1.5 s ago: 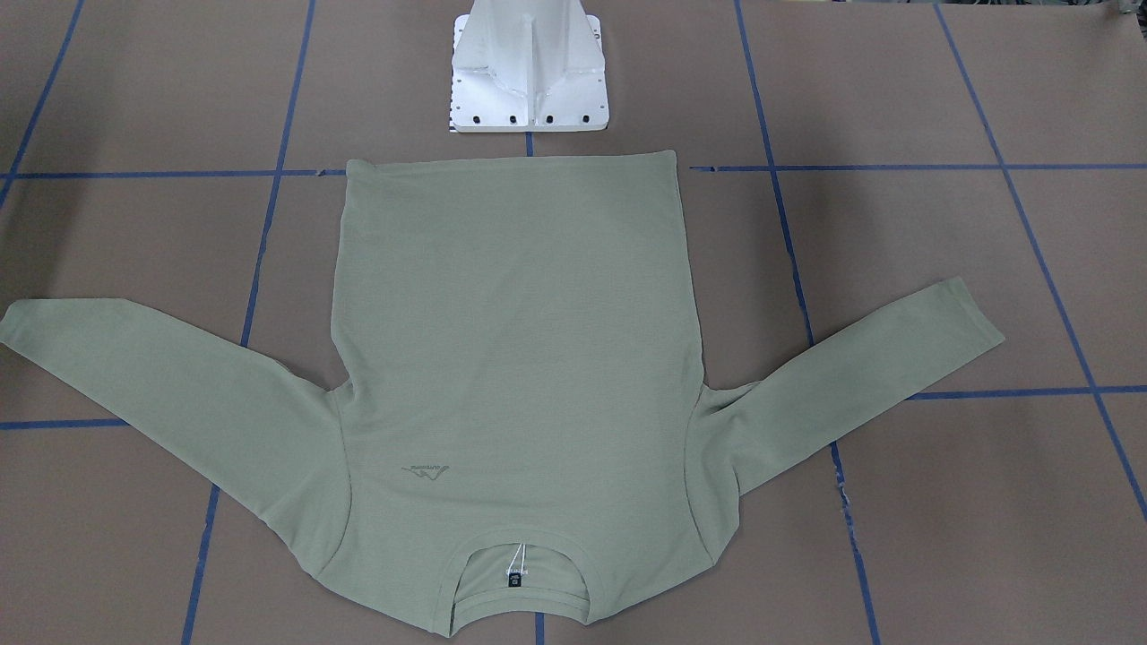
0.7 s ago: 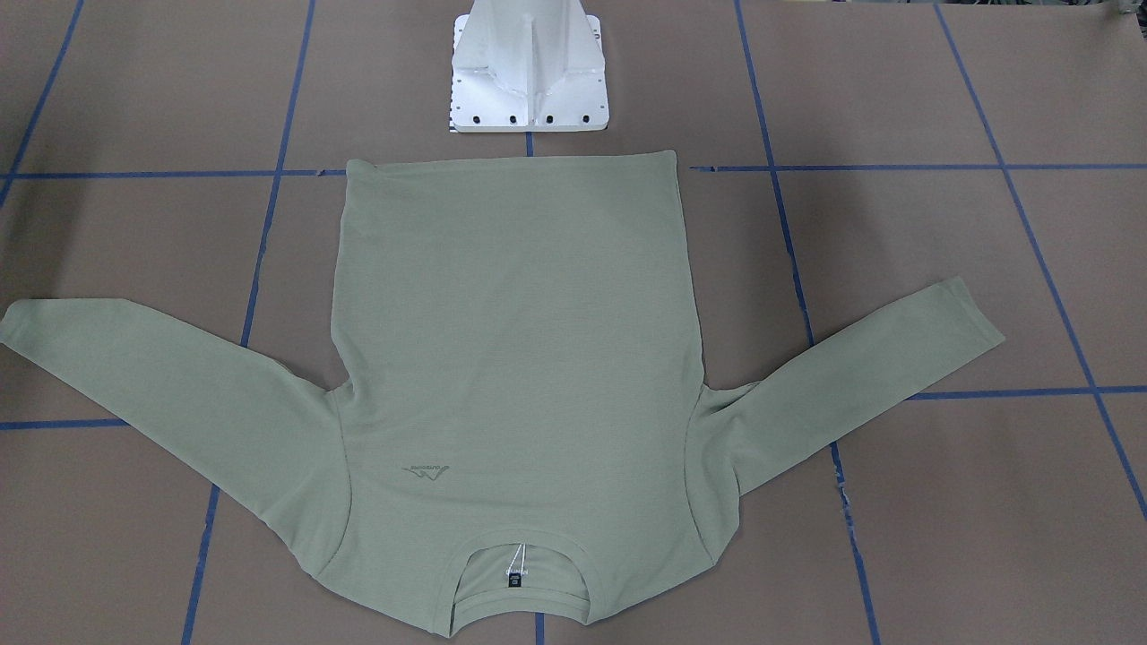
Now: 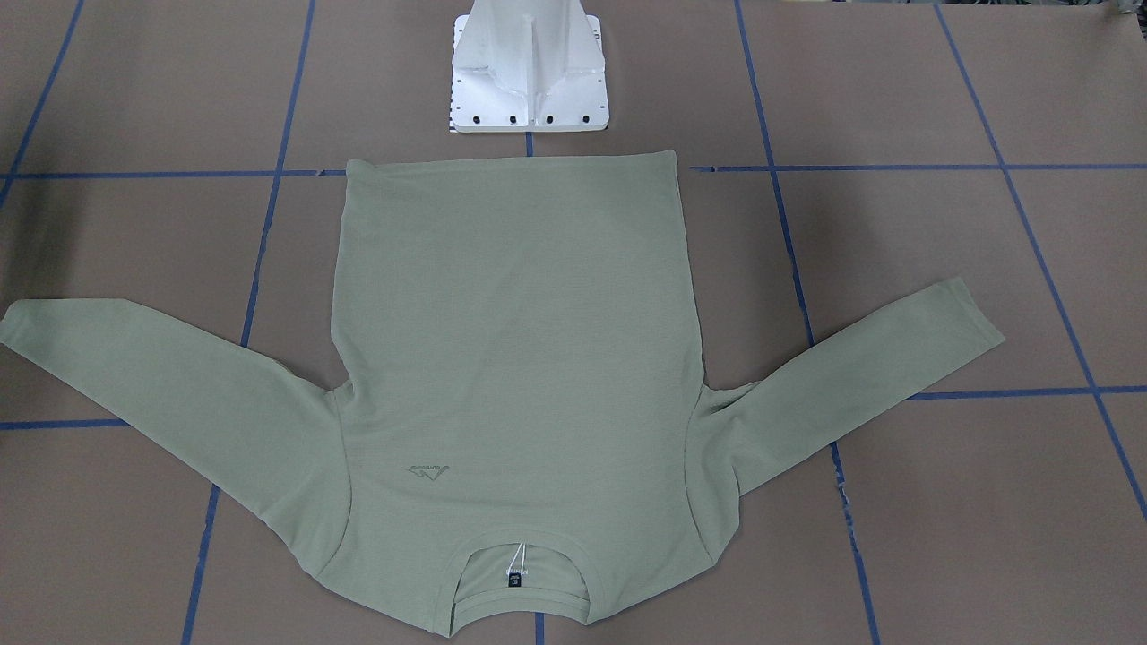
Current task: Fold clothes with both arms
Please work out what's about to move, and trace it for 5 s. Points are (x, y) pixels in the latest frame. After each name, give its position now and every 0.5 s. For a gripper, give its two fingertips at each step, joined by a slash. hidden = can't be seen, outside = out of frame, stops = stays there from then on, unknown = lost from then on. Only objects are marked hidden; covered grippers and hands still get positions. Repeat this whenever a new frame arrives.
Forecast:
robot's right gripper: outside outside (22, 319)/outside (39, 310)/outside (42, 315)/outside (45, 318)/outside (44, 316)/outside (49, 312)/outside (49, 313)/outside (36, 319)/(20, 322) (41, 312)/(33, 313)

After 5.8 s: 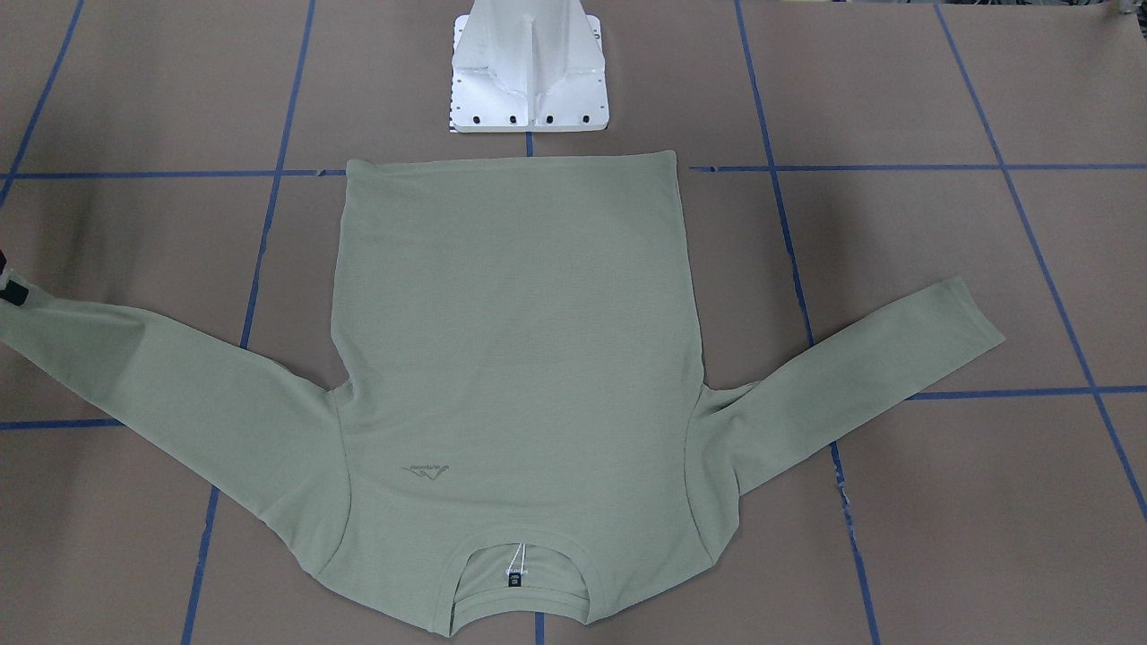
green long-sleeve shirt: (507, 385) (526, 386) (545, 387) stops
robot's left gripper: outside outside outside outside outside outside outside outside outside (1100, 343)/(1043, 340) (1027, 314)/(976, 319)
robot's right gripper: (43, 315)/(40, 316) (250, 372)/(247, 373) (437, 387)/(434, 388) (605, 322)/(601, 324) (636, 342)/(633, 344) (660, 391)/(657, 392) (703, 366)/(690, 370) (739, 335)/(681, 355) (718, 338)/(650, 355) (569, 354)/(492, 357) (335, 357)/(253, 360)

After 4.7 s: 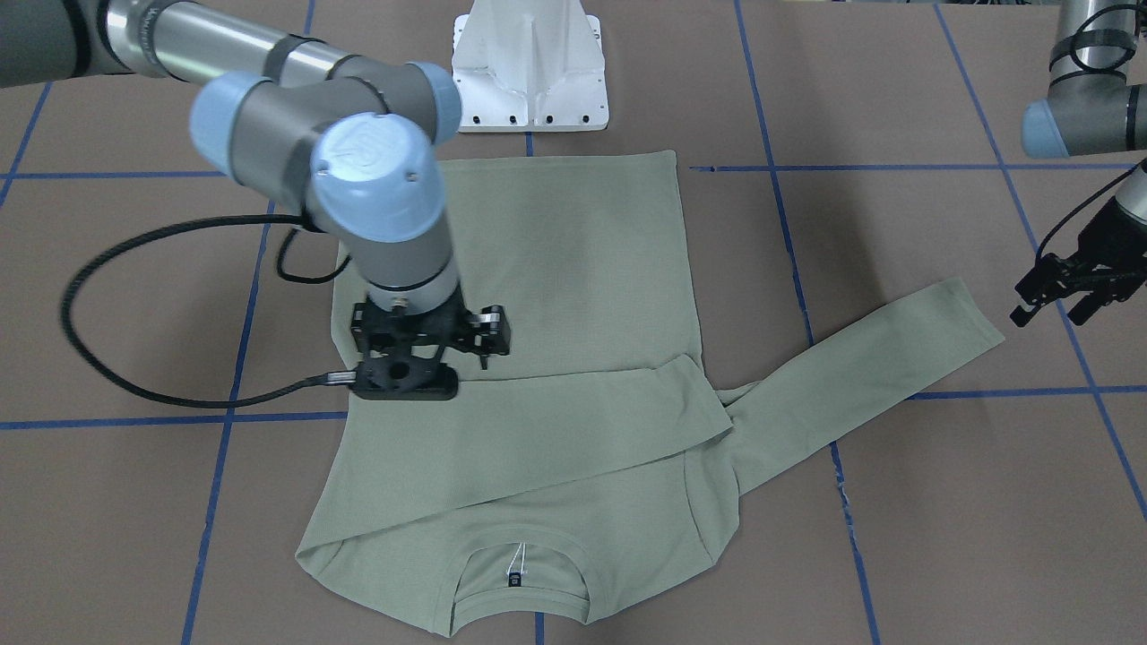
green long-sleeve shirt: (554, 387) (554, 387) (554, 387) (554, 387) (554, 387) (554, 387) (554, 387) (546, 387) (534, 388) (522, 389) (518, 388)
robot's left gripper: (1073, 327)/(1018, 327) (1009, 314)/(959, 321) (999, 315)/(951, 325) (996, 317)/(955, 325) (988, 320)/(962, 326) (977, 324)/(972, 325) (962, 307)/(959, 308) (898, 307)/(895, 308) (818, 354)/(815, 354) (656, 356)/(653, 357) (435, 352)/(431, 354)
robot's right gripper: (492, 360)/(413, 360) (271, 351)/(186, 356) (216, 342)/(128, 350) (215, 337)/(127, 345) (216, 336)/(128, 344) (217, 336)/(130, 344) (210, 336)/(123, 343) (172, 309)/(87, 314) (112, 275)/(28, 279) (78, 267)/outside (58, 267)/outside

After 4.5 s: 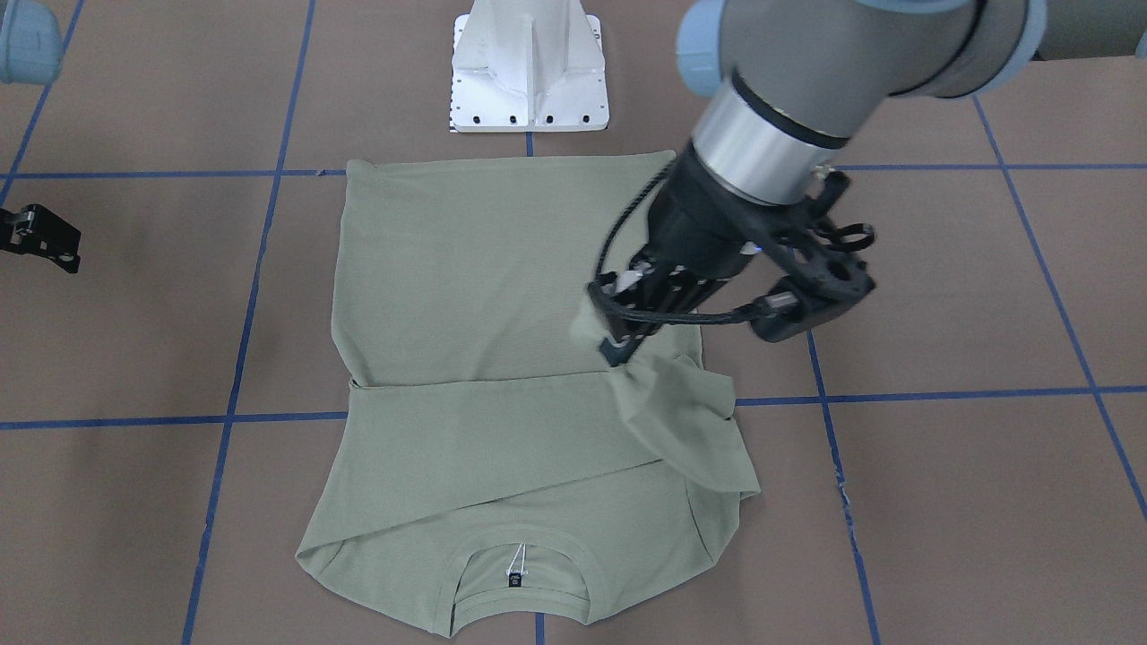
robot's left gripper: (639, 355)/(636, 356) (431, 356)/(427, 357) (419, 402)/(416, 404) (356, 352)/(350, 354) (364, 340)/(325, 349) (463, 335)/(398, 343) (623, 282)/(560, 279) (697, 232)/(637, 223) (699, 224)/(639, 213) stops
robot's right gripper: (77, 266)/outside (58, 267)/outside (59, 267)/outside (64, 266)/outside (72, 262)/outside (107, 266)/(28, 272) (222, 246)/(157, 248) (336, 201)/(280, 199) (389, 175)/(336, 174) stops

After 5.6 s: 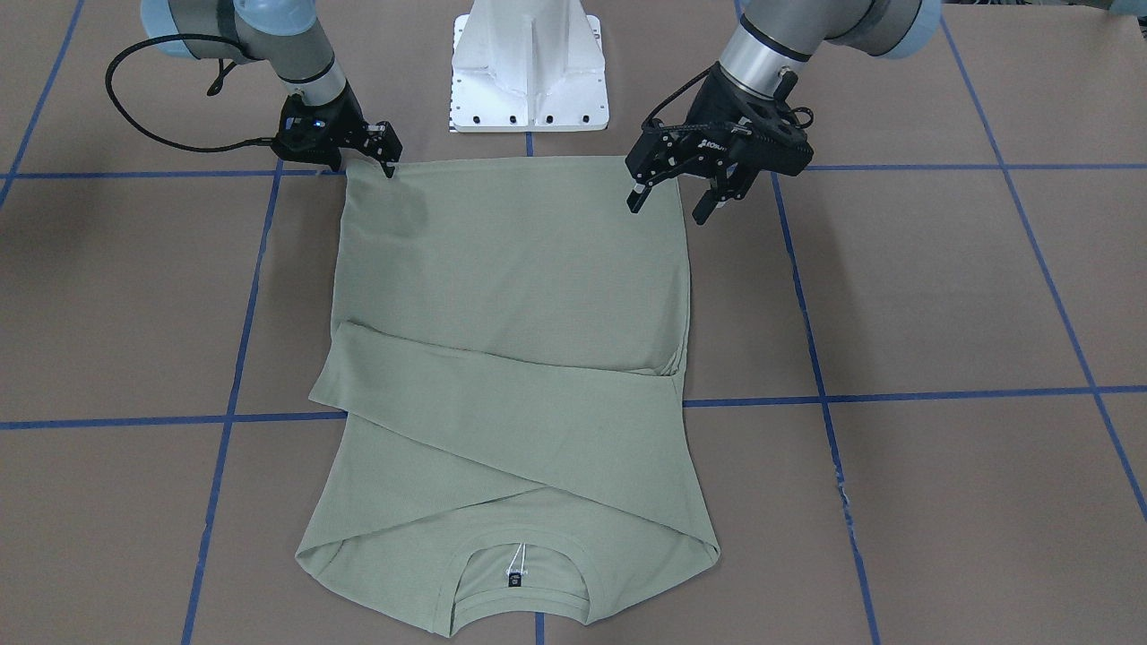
robot's left gripper: (693, 222)/(633, 210) (692, 219)/(632, 206) (692, 217)/(631, 204) (692, 217)/(631, 204) (699, 218)/(640, 207) (707, 195)/(656, 196) (698, 164)/(653, 175) (695, 160)/(654, 171) (690, 162)/(653, 172) (685, 166)/(657, 174) (682, 166)/(658, 173)
robot's right gripper: (392, 175)/(342, 170) (388, 177)/(344, 172) (382, 180)/(350, 175) (378, 175)/(360, 172) (375, 167)/(373, 167) (374, 168)/(372, 168) (373, 171)/(371, 171) (372, 174)/(370, 174) stops

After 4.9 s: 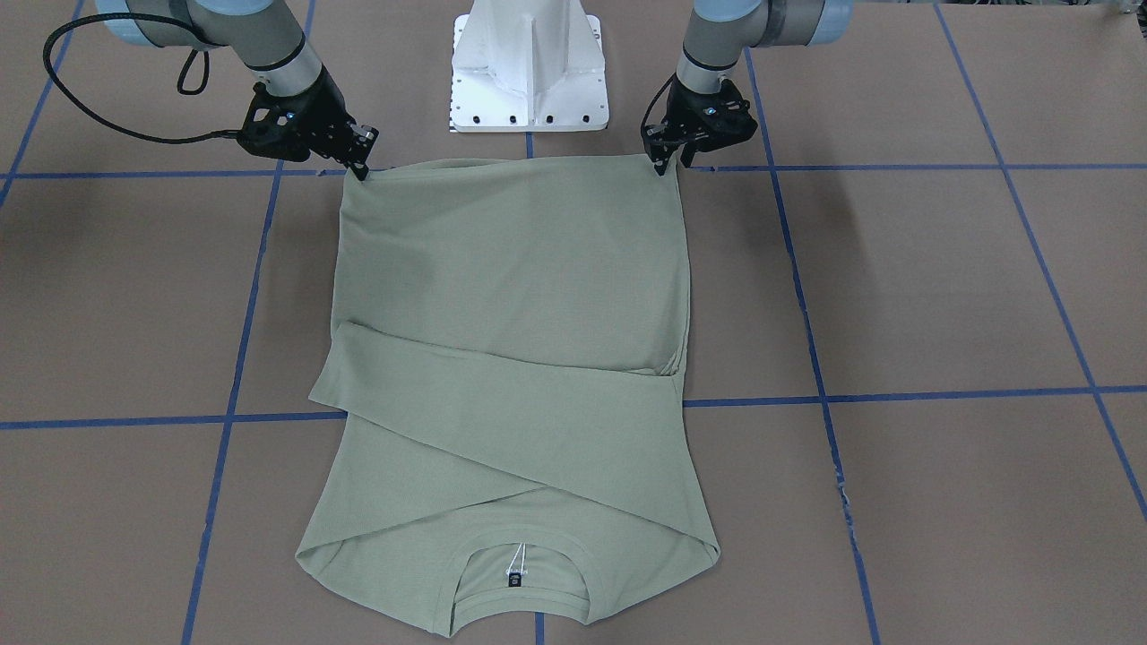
green long-sleeve shirt: (513, 387) (513, 387) (513, 387) (513, 386) (513, 384) (512, 375) (511, 325) (511, 286) (512, 296) (514, 307) (514, 314)
robot's left gripper: (682, 166)/(658, 173) (680, 166)/(656, 172) (676, 164)/(652, 170) (671, 166)/(657, 169) (659, 160)/(657, 161) (665, 131)/(663, 131) (651, 73)/(650, 74) (642, 13)/(641, 13) (651, 36)/(650, 36) (675, 95)/(674, 95) (684, 158)/(682, 158)
robot's right gripper: (365, 177)/(363, 177) (362, 178)/(360, 178) (361, 178)/(359, 178) (360, 179)/(358, 179) (359, 179)/(357, 178) (348, 157)/(346, 156) (335, 101)/(333, 101) (329, 50)/(327, 50) (333, 94)/(331, 94) (325, 149)/(323, 149) (317, 203)/(315, 203)

